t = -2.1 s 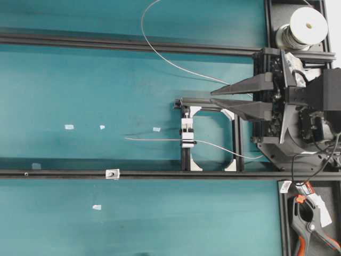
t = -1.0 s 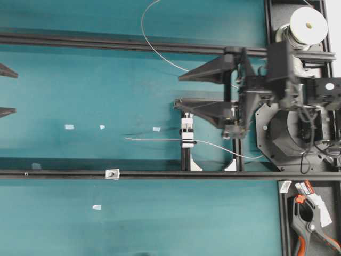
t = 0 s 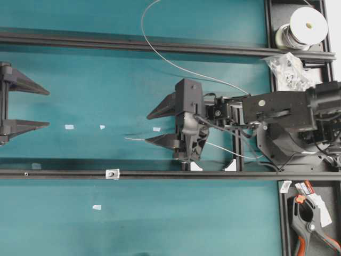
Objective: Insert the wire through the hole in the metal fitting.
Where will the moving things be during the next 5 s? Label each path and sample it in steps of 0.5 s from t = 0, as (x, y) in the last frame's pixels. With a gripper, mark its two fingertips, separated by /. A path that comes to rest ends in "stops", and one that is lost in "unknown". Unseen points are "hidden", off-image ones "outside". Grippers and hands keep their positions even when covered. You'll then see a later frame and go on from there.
thin grey wire: (201, 96) (201, 96) (201, 96) (200, 96) (199, 95) (198, 95) (200, 98) (202, 104) (202, 109) stops
robot's left gripper: (50, 92)/(50, 127) (51, 93)/(51, 127) (51, 93)/(51, 128) (51, 94)/(50, 128) (51, 94)/(51, 128) (51, 94)/(51, 128) (51, 91)/(50, 126) (43, 115)/(37, 151) (47, 128)/(41, 162) (54, 132)/(46, 166) (53, 133)/(46, 167)
robot's right gripper: (149, 143)/(152, 117) (150, 147)/(154, 123) (154, 149)/(157, 127) (156, 139)/(156, 137) (151, 137)/(151, 137) (151, 135)/(151, 135) (163, 130)/(163, 129) (167, 153)/(167, 152) (162, 169)/(162, 168) (166, 176)/(166, 176) (164, 179)/(164, 178)

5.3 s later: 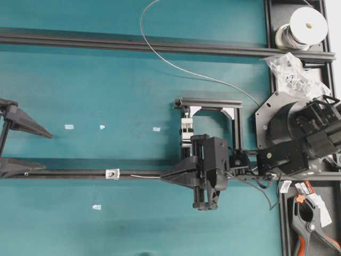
thin grey wire: (202, 112) (203, 111) (203, 110) (203, 110) (202, 111) (201, 112) (200, 113) (199, 113) (198, 113) stops
robot's left gripper: (53, 134)/(45, 169) (53, 135)/(45, 170) (53, 136)/(45, 171) (69, 146)/(61, 179) (71, 147)/(63, 180) stops
robot's right gripper: (165, 178)/(165, 178) (167, 175)/(167, 174) (167, 172)/(167, 171) (166, 173)/(166, 172) (163, 175)/(163, 174) (159, 179)/(159, 178) (157, 180)/(157, 179) (155, 177)/(155, 176) (152, 176)/(152, 175) (150, 179)/(150, 178) (147, 175)/(147, 174)

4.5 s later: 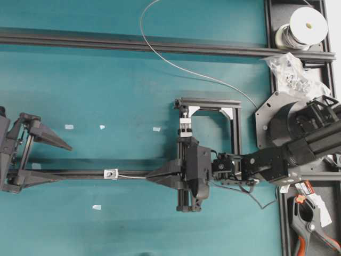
thin grey wire: (197, 113) (195, 113) (191, 113) (188, 113) (185, 113) (183, 114) (183, 114) (183, 114) (183, 114) (174, 114) (164, 113)
robot's left gripper: (73, 147)/(65, 181) (73, 147)/(65, 181) (79, 149)/(71, 182) (85, 148)/(77, 182) (93, 149)/(87, 181) (100, 156)/(97, 177) (99, 168)/(99, 168) (98, 168)/(98, 168) (97, 168)/(97, 168) (75, 161)/(75, 161) (46, 157)/(46, 157)
robot's right gripper: (150, 179)/(150, 178) (147, 174)/(147, 174) (138, 172)/(138, 171) (129, 173)/(130, 172) (123, 174)/(123, 173) (123, 174)/(123, 173) (123, 174)/(123, 173) (123, 173)/(123, 173) (120, 189)/(124, 160) (126, 189)/(130, 157) (127, 189)/(131, 156)

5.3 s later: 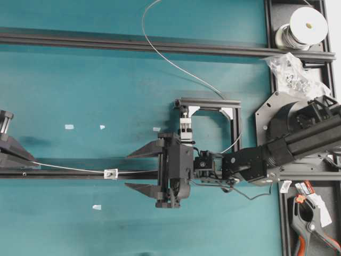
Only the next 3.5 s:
thin grey wire: (159, 113) (168, 114) stops
robot's left gripper: (38, 163)/(38, 163) (49, 157)/(44, 177) (47, 144)/(38, 179) (39, 120)/(31, 157) (16, 93)/(9, 133) outside (8, 97)/outside (29, 107)/(22, 145)
robot's right gripper: (127, 189)/(131, 156) (128, 188)/(131, 156) (132, 186)/(135, 154) (149, 171)/(151, 137) (160, 156)/(163, 121) (163, 153)/(166, 118) (158, 158)/(160, 123) (148, 165)/(151, 131)

